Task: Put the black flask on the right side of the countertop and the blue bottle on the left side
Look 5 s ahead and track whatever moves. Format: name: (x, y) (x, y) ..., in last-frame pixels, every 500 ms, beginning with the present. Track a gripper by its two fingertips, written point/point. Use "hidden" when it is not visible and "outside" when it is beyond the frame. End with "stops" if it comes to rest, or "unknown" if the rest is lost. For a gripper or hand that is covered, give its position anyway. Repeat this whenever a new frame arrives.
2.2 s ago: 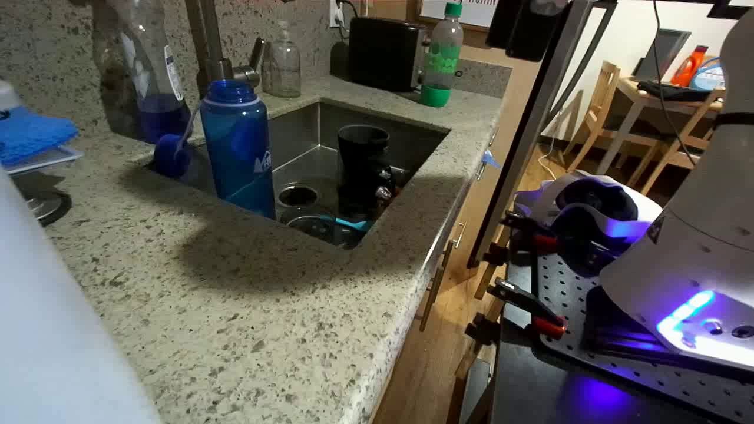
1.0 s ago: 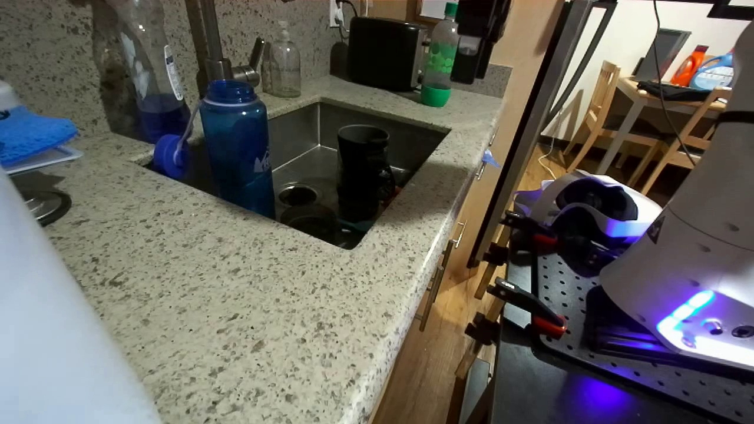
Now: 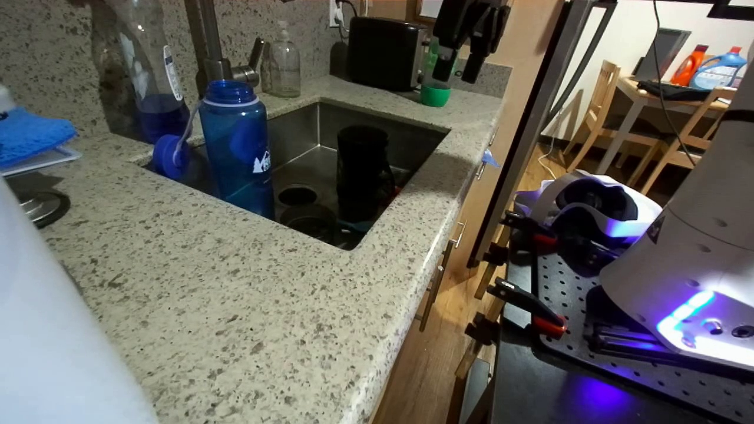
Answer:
black flask: (362, 173) (362, 173) (362, 173) (362, 173) (362, 173) (362, 173) (362, 173) (362, 173) (359, 161) (355, 147) (354, 126)
gripper: (465, 83)/(441, 81) (461, 91)/(435, 90) (450, 109)/(420, 111) (441, 121)/(409, 122) (427, 110)/(393, 111) (411, 113)/(377, 117) (401, 130)/(367, 138) (397, 144)/(364, 153) (385, 148)/(369, 153) (374, 114)/(371, 114) (377, 89)/(375, 88)

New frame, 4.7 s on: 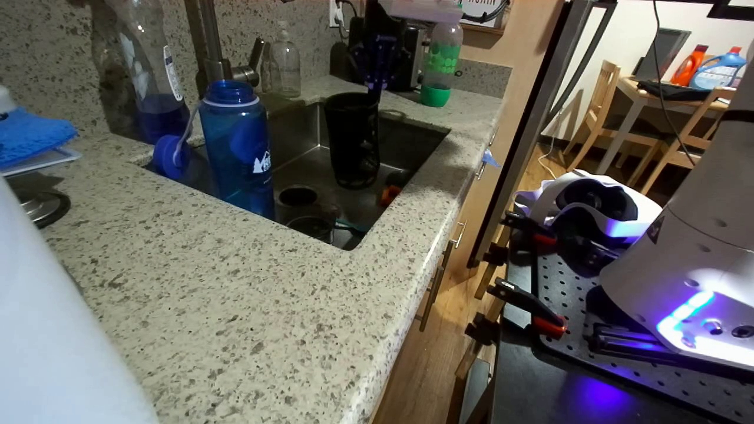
black flask: (353, 139) (355, 119) (360, 79) (386, 52) (411, 43) (428, 46) (432, 47) (428, 48) (422, 50) (413, 51) (408, 52)
gripper: (374, 101)/(372, 101) (379, 82)/(376, 82) (390, 44)/(388, 43) (418, 14)/(416, 13) outside (460, 12)/(458, 11) (463, 17)/(461, 16) (462, 16)/(460, 15) (455, 21)/(453, 20) (441, 23)/(439, 22) (434, 23)/(432, 22)

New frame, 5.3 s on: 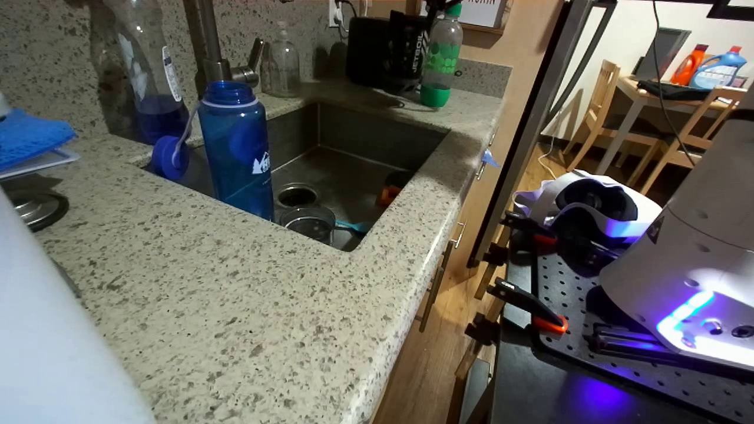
gripper: (430, 25)/(428, 25) (426, 40)/(424, 39) (428, 41)/(426, 40) (431, 40)/(422, 36) (438, 30)/(413, 19) (430, 9)/outside (432, 23)/(394, 11) (450, 53)/(409, 51) (454, 59)/(414, 58) (452, 57)/(411, 57) (421, 59)/(379, 61)

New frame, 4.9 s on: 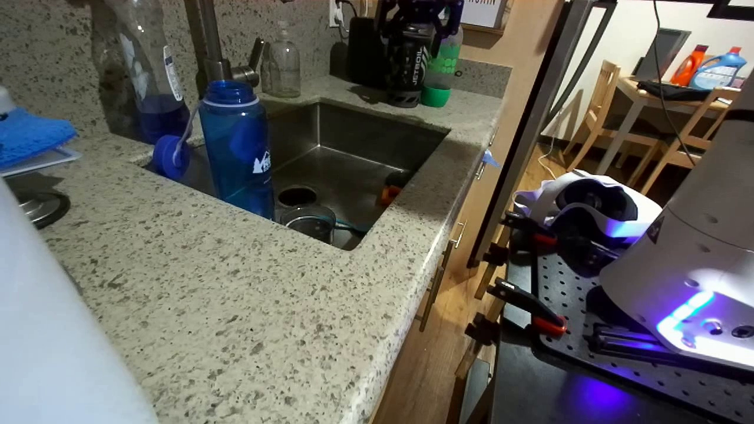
gripper: (429, 56)/(387, 57) (403, 73)/(360, 78) (377, 76)/(332, 84) (356, 43)/(305, 39) (336, 48)/(282, 41) (338, 51)/(284, 44) (337, 61)/(284, 56) (328, 79)/(276, 77) (306, 57)/(249, 49) (289, 66)/(231, 59) (286, 88)/(230, 86)

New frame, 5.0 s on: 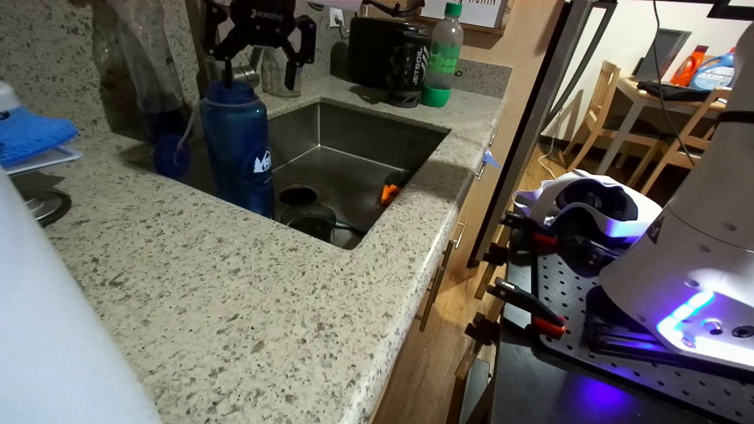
blue water bottle: (239, 160) (240, 161) (237, 155) (233, 147) (231, 121) (223, 65) (216, 64) (210, 76) (203, 88) stops
gripper: (286, 88)/(230, 86) (292, 110)/(246, 113) (283, 114)/(268, 114) (278, 111)/(270, 111) (278, 84)/(270, 83) (284, 8)/(275, 6) outside (272, 18)/(261, 16) (258, 11)/(247, 11) (253, 6)/(242, 7) (261, 5)/(250, 5)

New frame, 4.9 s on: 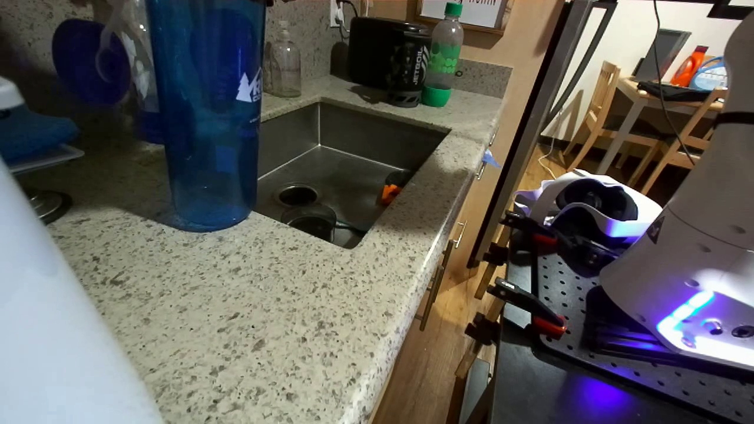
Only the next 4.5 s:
blue water bottle: (209, 84) (189, 97) (191, 99) (197, 93) (196, 93) (189, 93) (183, 93) (177, 93) stops
gripper: (261, 5)/(250, 6) (253, 4)/(241, 3) (253, 10)/(241, 9) (253, 9)/(241, 10) (254, 9)/(240, 10) (274, 4)/(216, 5) (272, 1)/(211, 1) outside outside outside

